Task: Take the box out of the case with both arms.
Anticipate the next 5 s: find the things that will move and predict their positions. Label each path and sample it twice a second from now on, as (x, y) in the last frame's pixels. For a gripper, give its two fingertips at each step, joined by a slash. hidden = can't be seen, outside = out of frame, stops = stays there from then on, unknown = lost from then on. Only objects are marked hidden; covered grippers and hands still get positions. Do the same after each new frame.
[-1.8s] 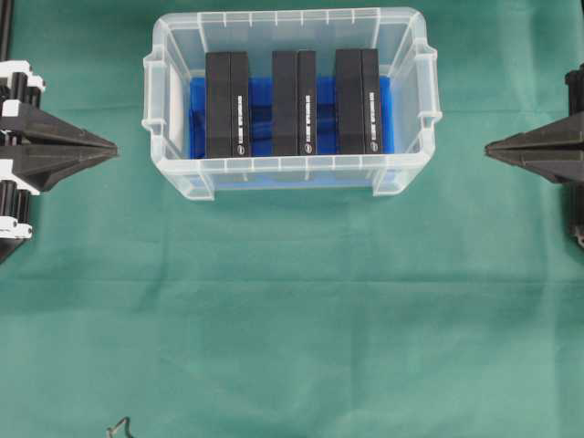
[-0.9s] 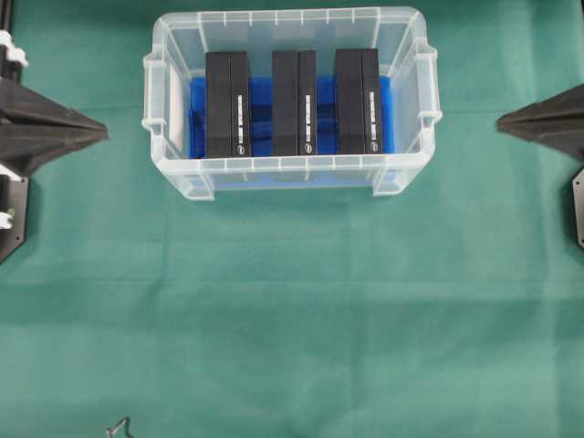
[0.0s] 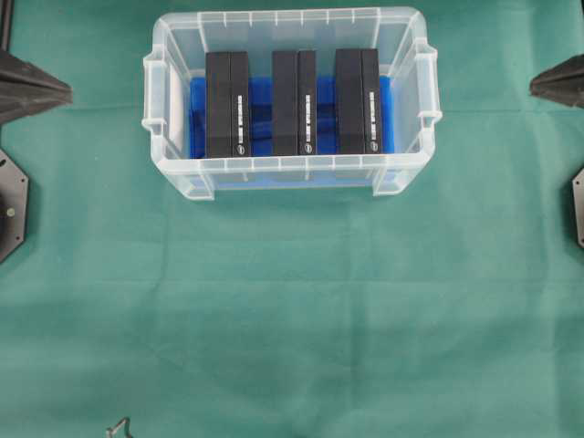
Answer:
robot's left gripper: (67, 90)/(66, 98) (36, 133)/(36, 140) outside outside outside outside outside outside/(10, 77) outside/(40, 88) outside/(49, 77) (17, 72)/(92, 69)
robot's right gripper: (533, 95)/(533, 92) (560, 151)/(560, 148) outside outside outside outside outside (554, 51)/(557, 51) (526, 59)/outside (531, 57)/outside (475, 48)/(551, 52)

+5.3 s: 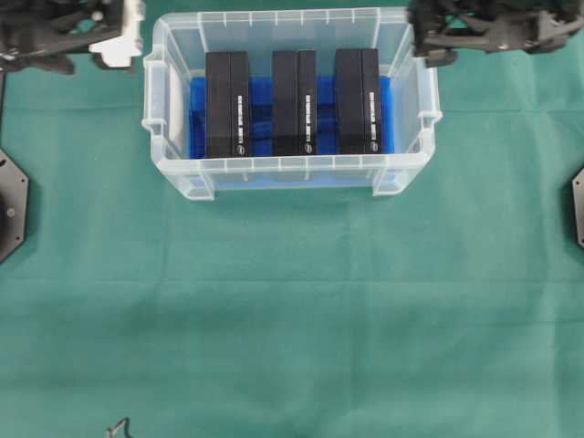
robot's left gripper: (59, 63)/(135, 63) (134, 48)/(210, 54) (169, 52)/(244, 62) (184, 60)/(258, 72) (186, 60)/(259, 72) (186, 59)/(260, 71) (186, 60)/(259, 71) (186, 59)/(259, 71) (186, 59)/(259, 71) (189, 60)/(261, 70) (190, 80)/(257, 89)
robot's right gripper: (421, 47)/(497, 47) (361, 43)/(435, 42) (320, 49)/(393, 44) (317, 53)/(390, 47) (319, 56)/(392, 49) (319, 56)/(392, 50) (320, 57)/(394, 50) (320, 57)/(394, 51) (320, 59)/(394, 52) (330, 73)/(401, 66) (329, 90)/(396, 85)

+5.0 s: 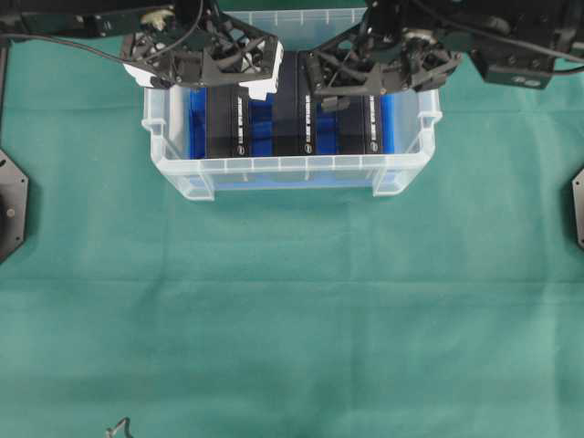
black cardboard box: (227, 109) (227, 109) (232, 109) (234, 109) (230, 109) (225, 109) (225, 109) (225, 109) (222, 105) (214, 90) (207, 73)
black cardboard box: (358, 106) (358, 106) (349, 106) (349, 106) (352, 106) (356, 106) (356, 106) (356, 106) (359, 98) (364, 79) (368, 59)
robot's left gripper: (190, 81)/(257, 89) (194, 98)/(257, 105) (197, 103)/(259, 110) (194, 106)/(256, 113) (192, 108)/(254, 115) (188, 114)/(234, 120) (191, 114)/(237, 120) (191, 114)/(237, 120) (188, 111)/(235, 117) (187, 81)/(238, 89) (171, 44)/(229, 53)
robot's right gripper: (329, 90)/(396, 85) (329, 102)/(393, 96) (330, 111)/(392, 105) (330, 112)/(392, 106) (331, 113)/(392, 107) (344, 113)/(389, 110) (344, 113)/(389, 111) (344, 113)/(389, 111) (342, 107)/(387, 105) (343, 70)/(393, 68) (341, 29)/(397, 27)

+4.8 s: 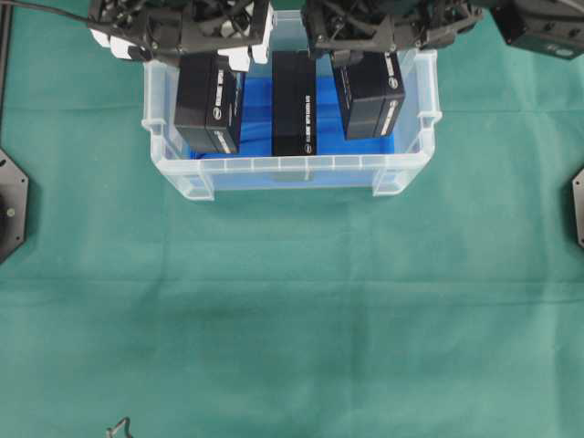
black cardboard box: (211, 79) (201, 63) (198, 62) (198, 62) (198, 62) (198, 62) (197, 64) (199, 96) (201, 195) (192, 258) (188, 264)
black cardboard box: (366, 67) (372, 45) (372, 45) (373, 47) (373, 48) (374, 49) (375, 54) (378, 92) (386, 189) (393, 254) (391, 261)
robot's left gripper: (176, 57)/(232, 64) (162, 28)/(223, 36) (159, 26)/(220, 35) (158, 27)/(219, 35) (158, 26)/(220, 35) (158, 26)/(219, 35) (157, 25)/(219, 33) (163, 53)/(225, 63) (162, 175)/(226, 184) (145, 260)/(211, 269) (144, 257)/(210, 268)
robot's right gripper: (341, 41)/(395, 38) (345, 14)/(404, 13) (345, 15)/(404, 13) (346, 15)/(404, 13) (347, 17)/(406, 14) (347, 19)/(405, 16) (346, 19)/(405, 17) (348, 59)/(408, 55) (359, 173)/(421, 165) (374, 257)/(437, 250) (371, 254)/(434, 248)

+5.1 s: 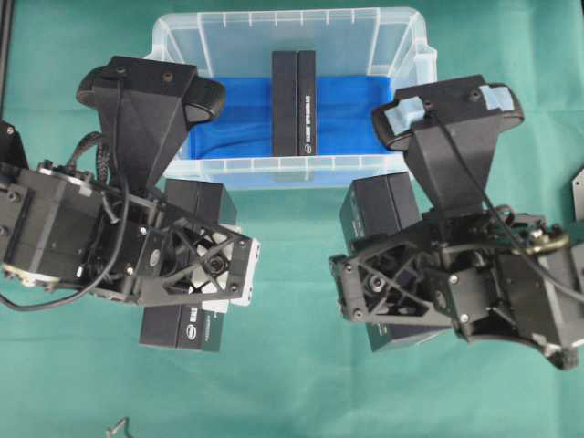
black cardboard box: (188, 264) (191, 256) (191, 256) (196, 260) (201, 268) (208, 279) (216, 289) (215, 294) stops
black cardboard box: (391, 261) (391, 261) (391, 261) (384, 265) (374, 274) (372, 282) (373, 288) stops
robot's left gripper: (145, 255)/(210, 266) (147, 247)/(212, 259) (147, 246)/(212, 258) (145, 247)/(209, 258) (163, 271)/(219, 277) (189, 284)/(238, 290) (184, 288)/(232, 294) (183, 301)/(230, 307) (175, 302)/(237, 310) (173, 300)/(237, 310) (150, 268)/(226, 280)
robot's right gripper: (370, 253)/(434, 247) (370, 253)/(434, 248) (370, 253)/(434, 247) (365, 256)/(427, 251) (352, 270)/(407, 265) (352, 281)/(401, 279) (354, 283)/(401, 281) (344, 284)/(407, 281) (344, 284)/(407, 281) (349, 274)/(417, 273) (366, 258)/(442, 254)

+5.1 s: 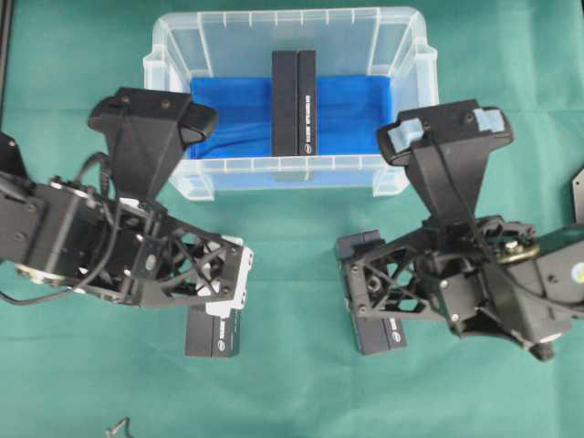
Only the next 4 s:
robot's left gripper: (145, 265)/(223, 278) (141, 263)/(221, 276) (113, 262)/(193, 277) (5, 256)/(85, 266) outside/(61, 259) outside/(72, 202) outside/(77, 124) (1, 100)/(79, 106) (2, 100)/(79, 106)
robot's right gripper: (369, 256)/(446, 251) (380, 253)/(460, 246) (402, 262)/(482, 252) (497, 243)/(578, 235) (533, 229)/outside (539, 174)/outside (536, 81)/outside (535, 62)/outside (534, 64)/outside

